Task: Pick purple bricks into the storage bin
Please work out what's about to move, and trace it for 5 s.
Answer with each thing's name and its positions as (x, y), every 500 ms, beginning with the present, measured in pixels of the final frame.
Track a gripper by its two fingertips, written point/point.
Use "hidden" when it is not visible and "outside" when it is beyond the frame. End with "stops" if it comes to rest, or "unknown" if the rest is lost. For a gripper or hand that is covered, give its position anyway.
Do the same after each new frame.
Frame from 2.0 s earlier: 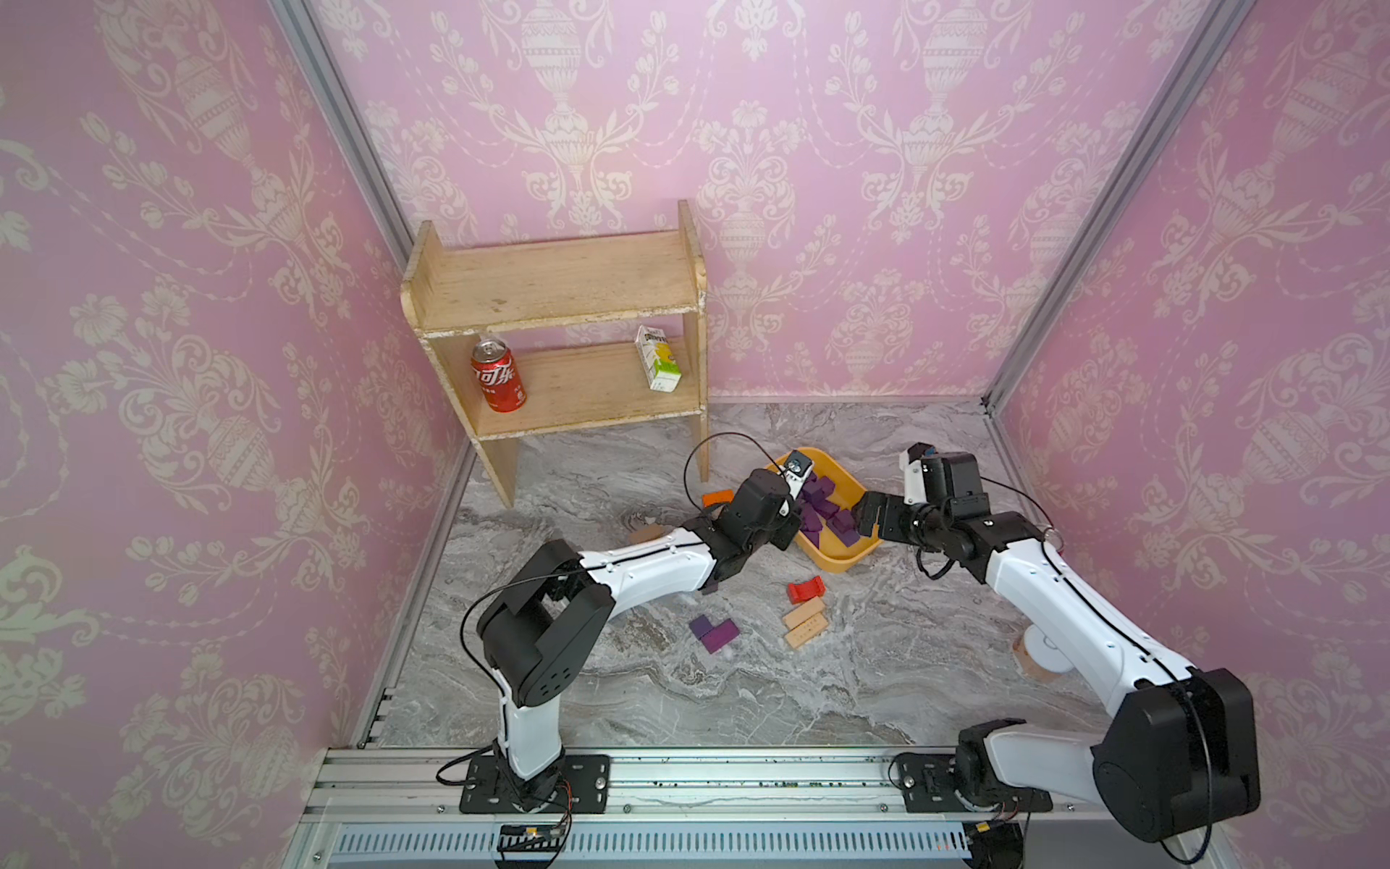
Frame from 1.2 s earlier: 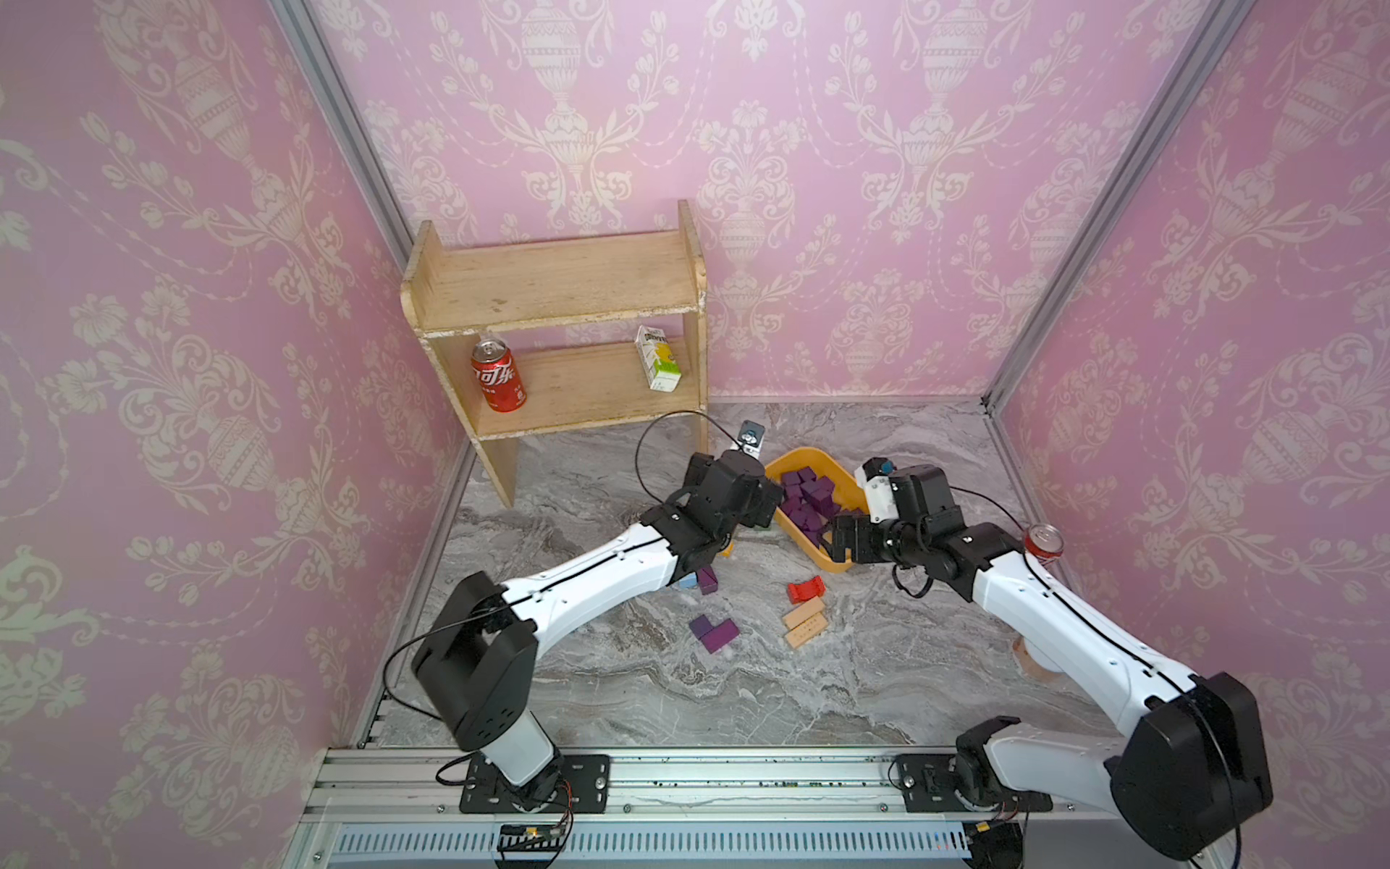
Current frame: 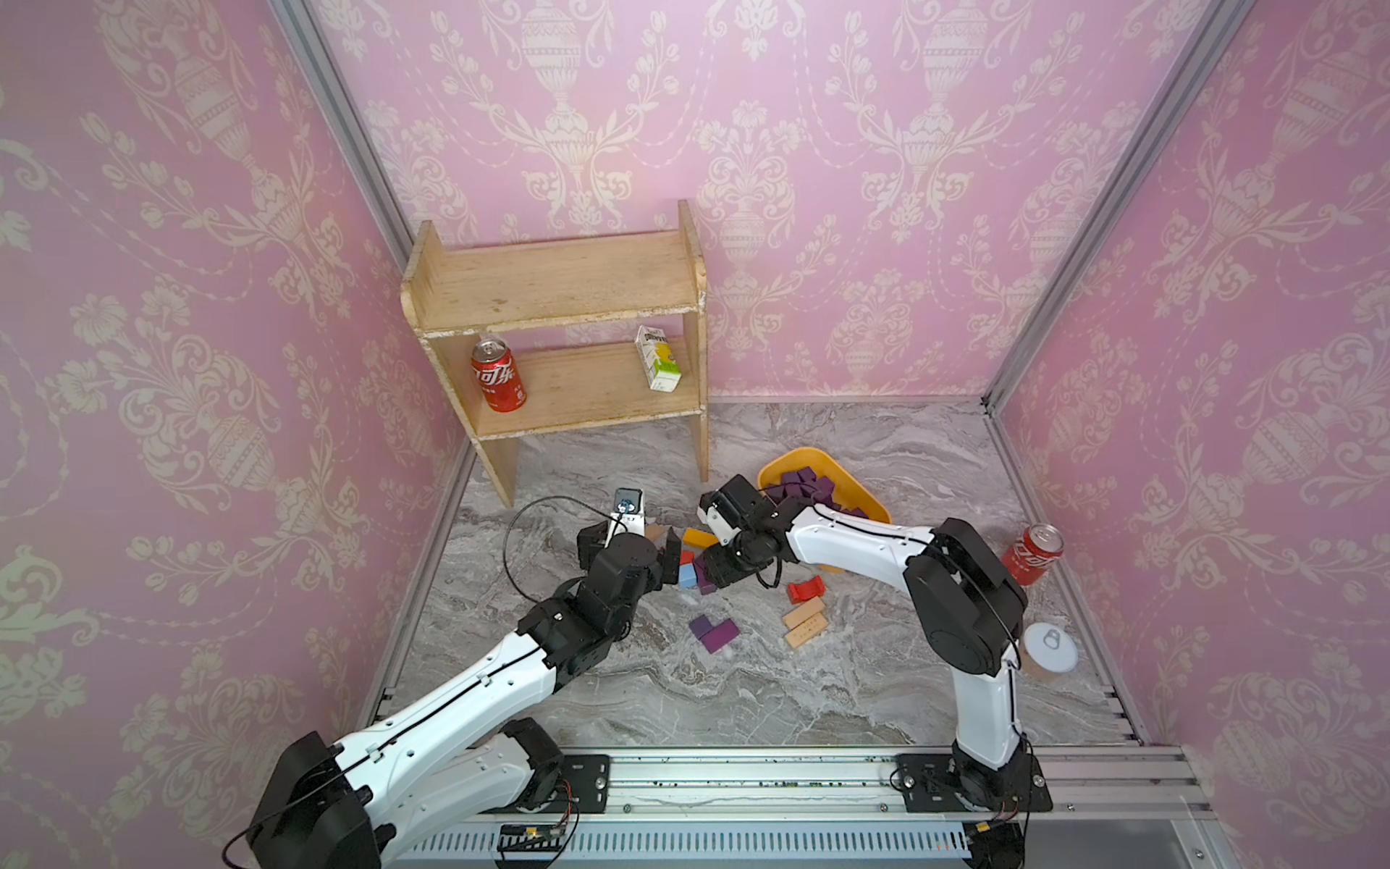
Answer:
robot's left gripper: (609, 525)/(670, 532) (607, 529)/(667, 535) (607, 528)/(666, 533) (604, 530)/(663, 535) (622, 522)/(678, 531) (638, 513)/(693, 526) (636, 515)/(692, 526) (631, 540)/(687, 541) (635, 546)/(689, 557) stops
robot's right gripper: (707, 575)/(728, 566) (708, 567)/(728, 556) (704, 565)/(723, 556) (705, 562)/(716, 556) (749, 492)/(763, 488) (816, 478)/(832, 477) (798, 500)/(826, 498) (747, 562)/(771, 553) (714, 601)/(732, 591) (698, 593)/(719, 581) (698, 588)/(713, 579)

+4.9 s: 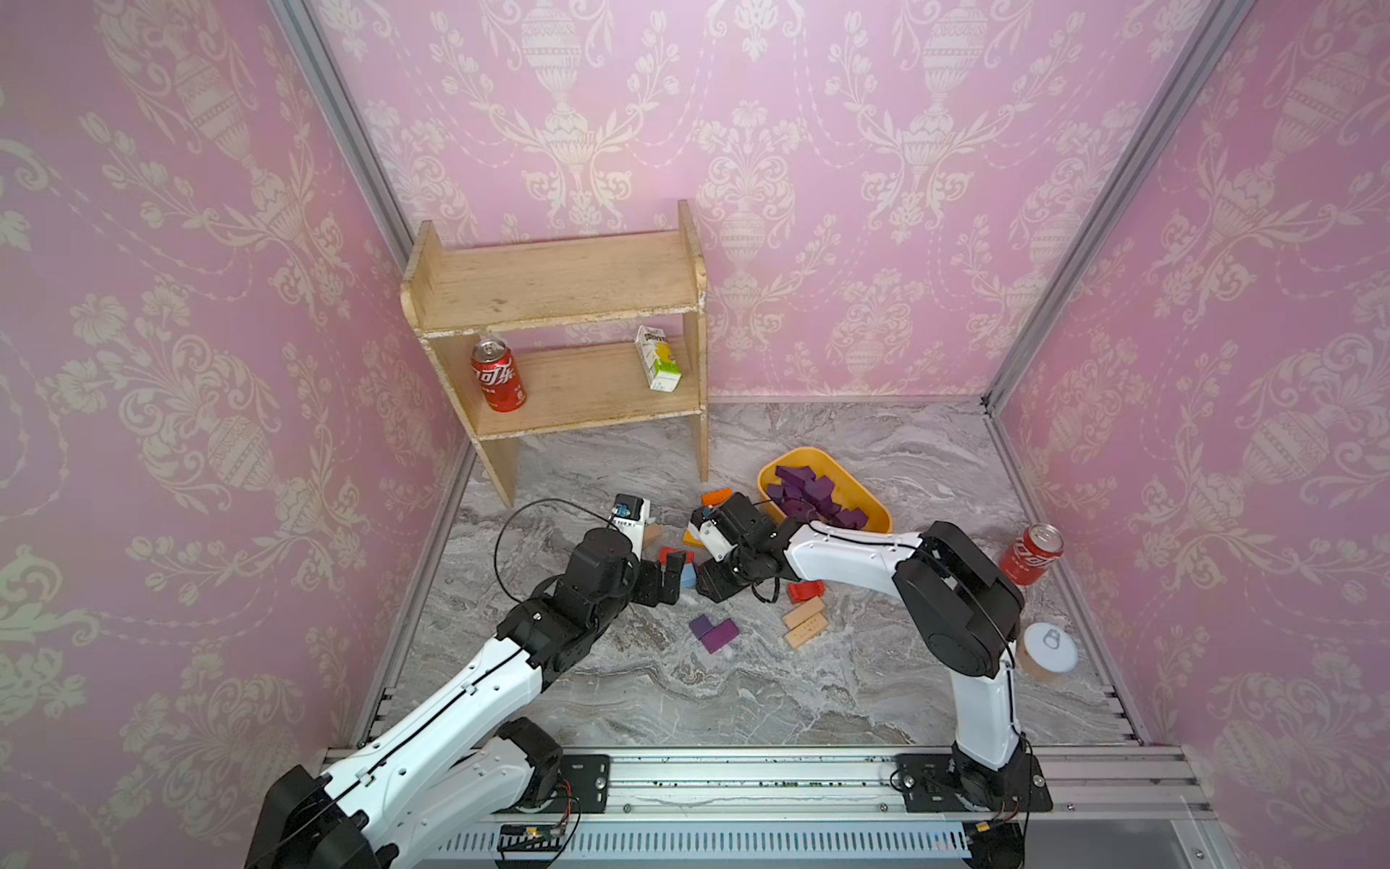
robot's left gripper: (629, 544)/(684, 557) (632, 547)/(686, 559) (643, 543)/(696, 555) (669, 512)/(720, 523) (692, 487)/(742, 498) (706, 488)/(754, 493) (708, 487)/(758, 493) (715, 491)/(765, 499) (723, 494)/(760, 500) (727, 498)/(761, 500) (731, 503)/(762, 503)
robot's right gripper: (698, 590)/(715, 580) (710, 584)/(720, 578) (770, 503)/(782, 500) (818, 496)/(835, 495) (816, 504)/(853, 502) (824, 530)/(862, 529) (820, 531)/(861, 531) (821, 524)/(863, 523) (828, 522)/(870, 522) stops

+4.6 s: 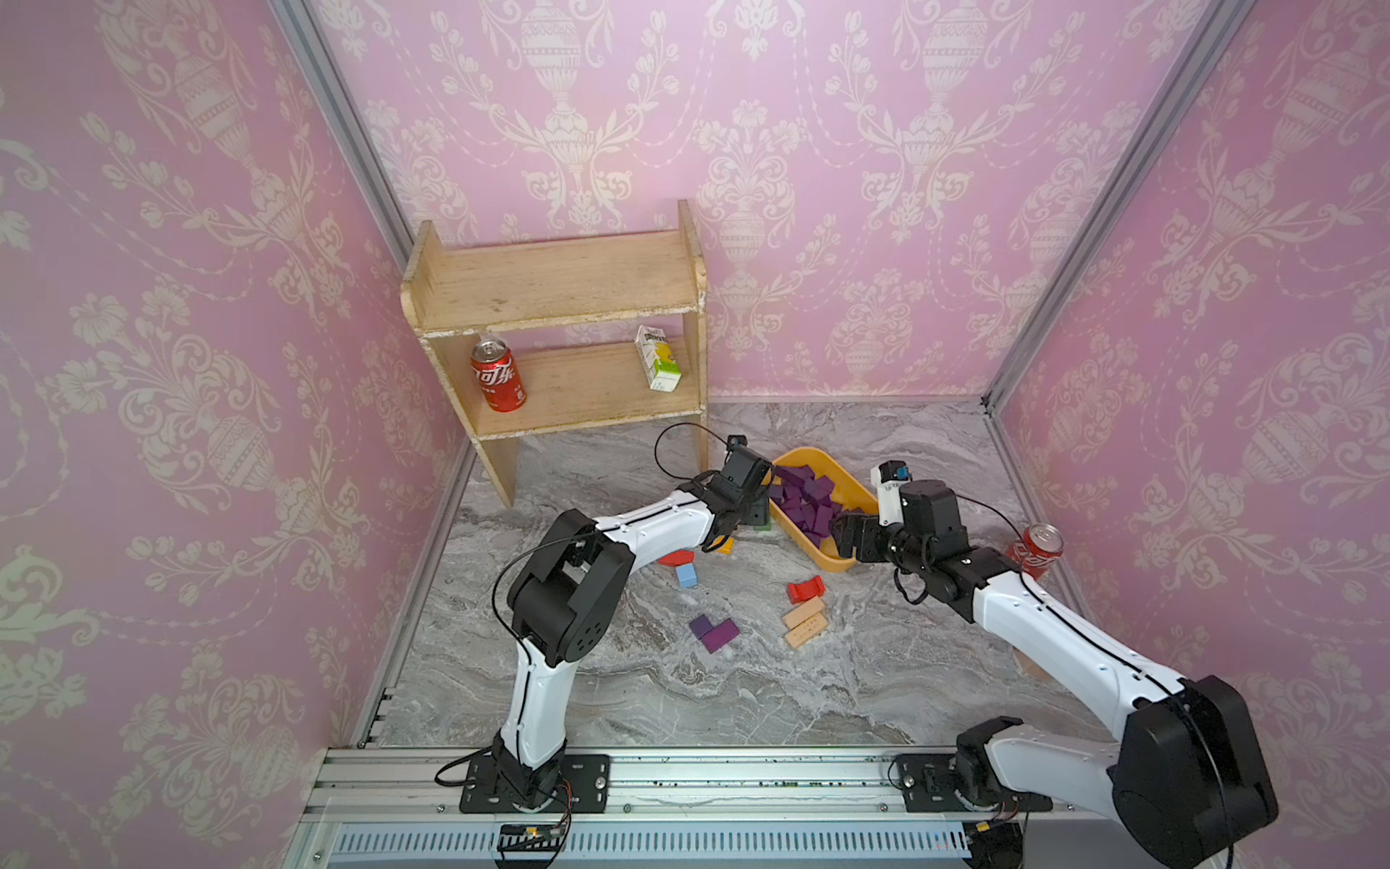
robot's left gripper: (728, 499)/(761, 501) (731, 502)/(762, 502) (731, 496)/(759, 496) (726, 497)/(749, 497) (728, 499)/(744, 499) (717, 511)/(733, 511) (734, 488)/(750, 489) (780, 450)/(797, 452) (784, 464)/(826, 472) (718, 462)/(773, 472) (634, 490)/(694, 494)
robot's right gripper: (831, 524)/(874, 523) (832, 523)/(876, 523) (833, 526)/(876, 527) (834, 528)/(877, 528) (837, 529)/(881, 530) (838, 531)/(883, 532) (839, 530)/(884, 531) (845, 527)/(891, 529) (846, 527)/(894, 529) (827, 533)/(872, 533) (776, 553)/(815, 542)

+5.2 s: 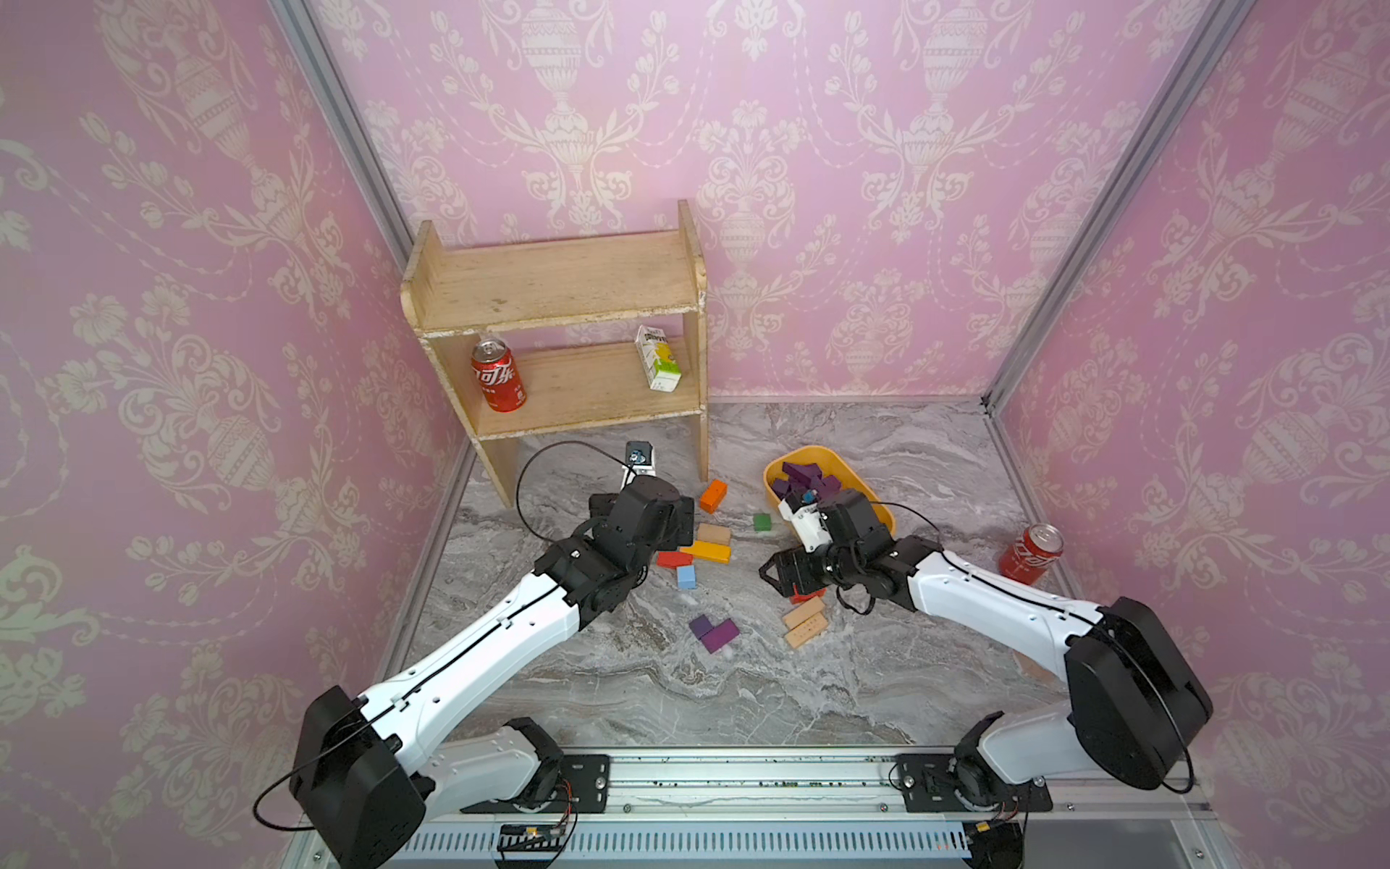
small purple cube: (699, 626) (699, 626) hidden hidden hidden hidden hidden (827, 508) stops
robot's left gripper: (620, 499)/(681, 502) (589, 523)/(652, 521) (577, 538)/(640, 537) (569, 543)/(632, 540) (562, 547)/(626, 544) (567, 541)/(630, 538) (585, 532)/(646, 534) (605, 530)/(663, 537) (625, 539)/(681, 553) (650, 555)/(701, 582) (683, 601)/(722, 635)
robot's right gripper: (760, 574)/(793, 561) (729, 647)/(751, 623) (702, 641)/(722, 618) (691, 640)/(709, 620) (698, 630)/(710, 616) (741, 529)/(755, 522) (828, 492)/(846, 492) (835, 495)/(872, 497) (843, 501)/(887, 503) (840, 518)/(891, 520) (839, 520)/(889, 521)

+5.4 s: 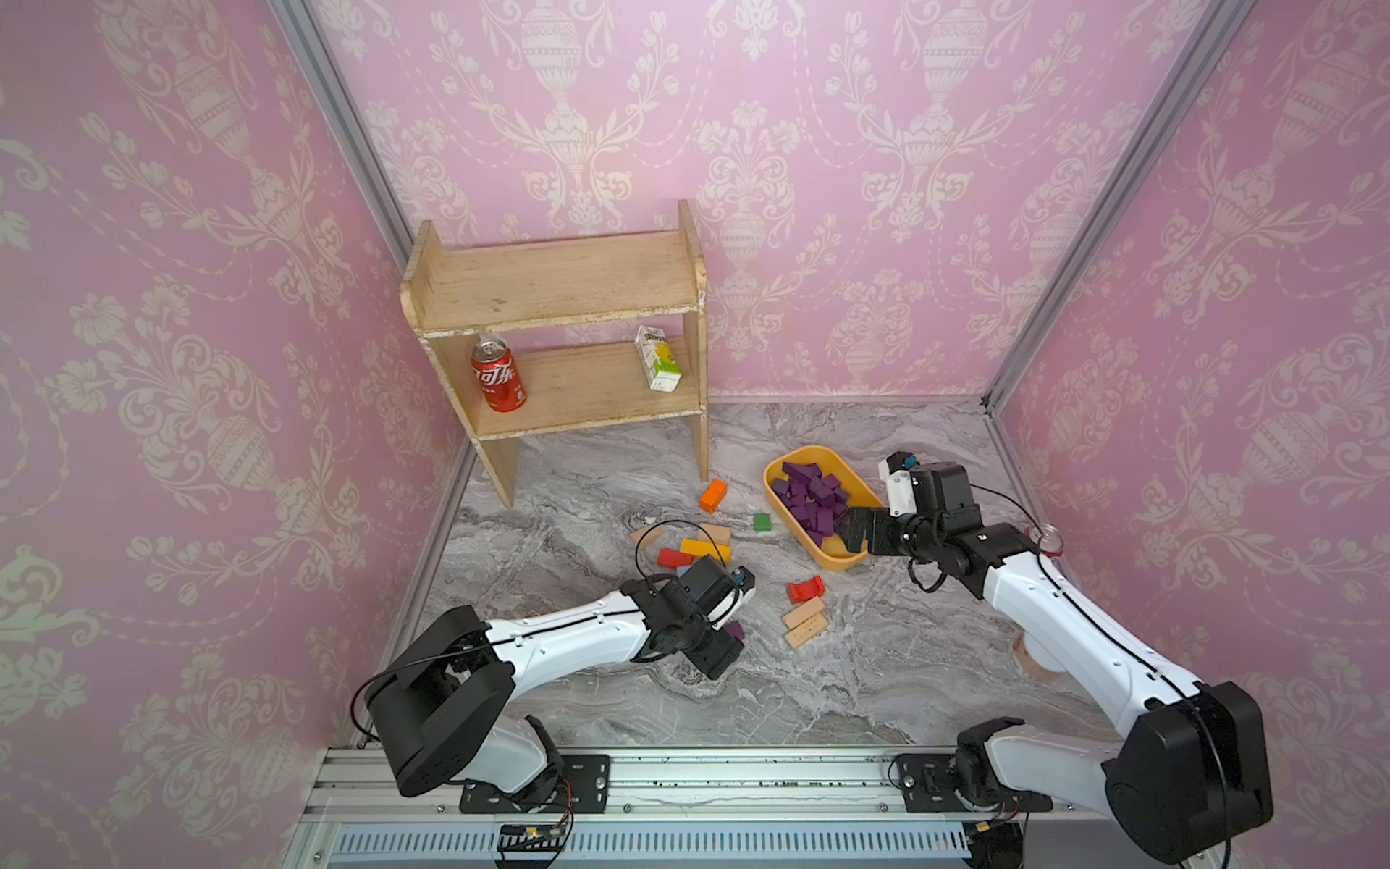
rectangular purple brick: (723, 634) hidden hidden hidden hidden hidden hidden hidden hidden (817, 517) (817, 517)
robot's left gripper: (705, 627)/(735, 658) (712, 625)/(737, 650) (712, 621)/(732, 643) (721, 622)/(732, 635) (730, 599)/(742, 612) (730, 588)/(743, 600) (752, 550)/(765, 561) (796, 497)/(810, 507) (799, 466)/(840, 498) (702, 463)/(753, 491) (568, 493)/(627, 504)
robot's right gripper: (837, 524)/(887, 525) (840, 523)/(891, 525) (844, 527)/(896, 529) (845, 526)/(898, 528) (845, 532)/(897, 534) (845, 532)/(897, 535) (848, 534)/(900, 538) (863, 535)/(918, 541) stops

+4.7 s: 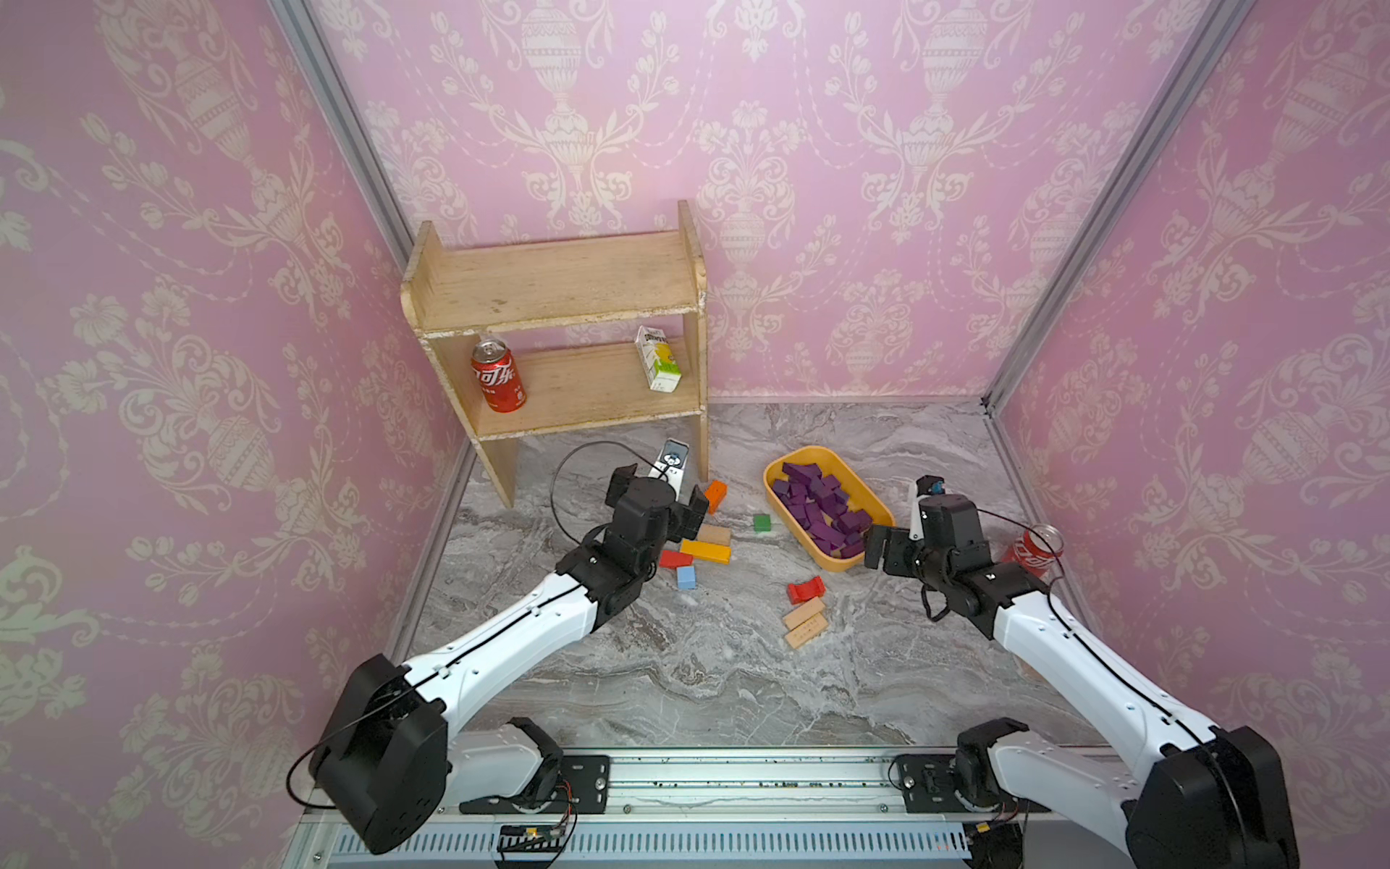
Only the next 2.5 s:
robot's left gripper: (636, 468)/(693, 488) (532, 510)/(591, 513) (542, 529)/(596, 532) (535, 526)/(589, 525) stops
robot's right gripper: (865, 536)/(921, 542) (880, 533)/(937, 542) (890, 526)/(950, 531) (878, 520)/(934, 518) stops

